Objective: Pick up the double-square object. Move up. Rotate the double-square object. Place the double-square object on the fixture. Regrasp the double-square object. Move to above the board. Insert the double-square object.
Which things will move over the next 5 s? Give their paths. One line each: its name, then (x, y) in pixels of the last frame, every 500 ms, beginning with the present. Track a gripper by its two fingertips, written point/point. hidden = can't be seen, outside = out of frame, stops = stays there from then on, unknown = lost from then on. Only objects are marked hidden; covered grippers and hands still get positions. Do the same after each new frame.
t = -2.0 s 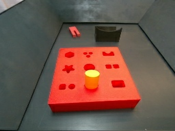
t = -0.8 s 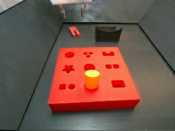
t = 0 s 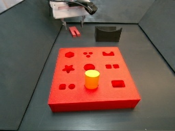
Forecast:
red two-pronged double-square block: (75, 32) (75, 31) (75, 31) (74, 30) (75, 27) (77, 21) (78, 16) (75, 16) (73, 16) stops
gripper: (81, 27)/(68, 29) (81, 30)/(68, 32) (77, 30)/(71, 31) (77, 29)/(71, 30) (76, 26)/(70, 27) (80, 19)/(74, 20) (82, 15)/(75, 16) (81, 16)/(74, 16) (81, 16)/(75, 15) (80, 17)/(76, 15) (79, 17)/(77, 15)

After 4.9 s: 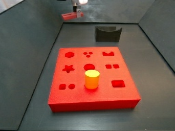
red two-pronged double-square block: (72, 16) (73, 15) (73, 14) (74, 14) (75, 13) (77, 13) (77, 14) (77, 20) (77, 27) (78, 29) (78, 30)
gripper: (79, 17)/(77, 15) (78, 17)/(78, 15) (77, 17)/(79, 15) (76, 17)/(80, 15) (75, 17)/(81, 15) (74, 16)/(81, 15) (75, 16)/(82, 16) (74, 24)/(81, 24) (75, 31)/(81, 30) (72, 33)/(86, 32) (71, 25)/(86, 24)

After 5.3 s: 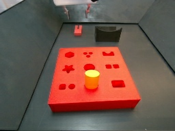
gripper: (71, 19)/(86, 18) (70, 19)/(85, 16) (71, 20)/(84, 16) (73, 21)/(82, 15) (76, 21)/(80, 15) (79, 21)/(77, 15) (81, 20)/(75, 16) (84, 20)/(73, 16) (85, 19)/(71, 17) (86, 18)/(70, 18) (85, 23)/(70, 23)

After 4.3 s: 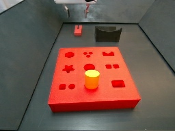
red two-pronged double-square block: (78, 30) (78, 30) (78, 30) (78, 29) (78, 25) (77, 21) (77, 12) (77, 4) (80, 1) (88, 0) (95, 0)
gripper: (85, 18)/(70, 18) (85, 20)/(70, 20) (85, 28)/(70, 28) (85, 33)/(71, 33) (82, 31)/(75, 31) (81, 24)/(75, 24) (82, 15)/(75, 16) (81, 5)/(74, 5) outside/(76, 0) outside/(85, 0) outside

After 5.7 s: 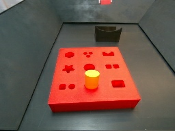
red two-pronged double-square block: (105, 2) (110, 3) (109, 9) (109, 18) (109, 23) (109, 28) (109, 31) stops
gripper: (110, 3)/(102, 4) (116, 4)/(108, 4) (116, 6)/(107, 6) (114, 22)/(106, 22) (113, 31)/(106, 30) (118, 31)/(102, 30) (121, 19)/(103, 19) (123, 8)/(105, 7) (126, 1)/outside (125, 1)/outside (124, 1)/outside

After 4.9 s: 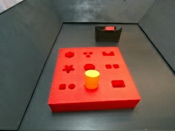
red two-pronged double-square block: (109, 31) (109, 31) (109, 31) (109, 31) (109, 31) (109, 31) (109, 31) (109, 31) (109, 31) (109, 20) (112, 8)
gripper: (124, 1)/outside outside outside outside outside (117, 9)/(100, 9) (116, 20)/(99, 20) (115, 29)/(99, 29) (112, 29)/(103, 29) (113, 20)/(106, 21) (116, 8)/(107, 9)

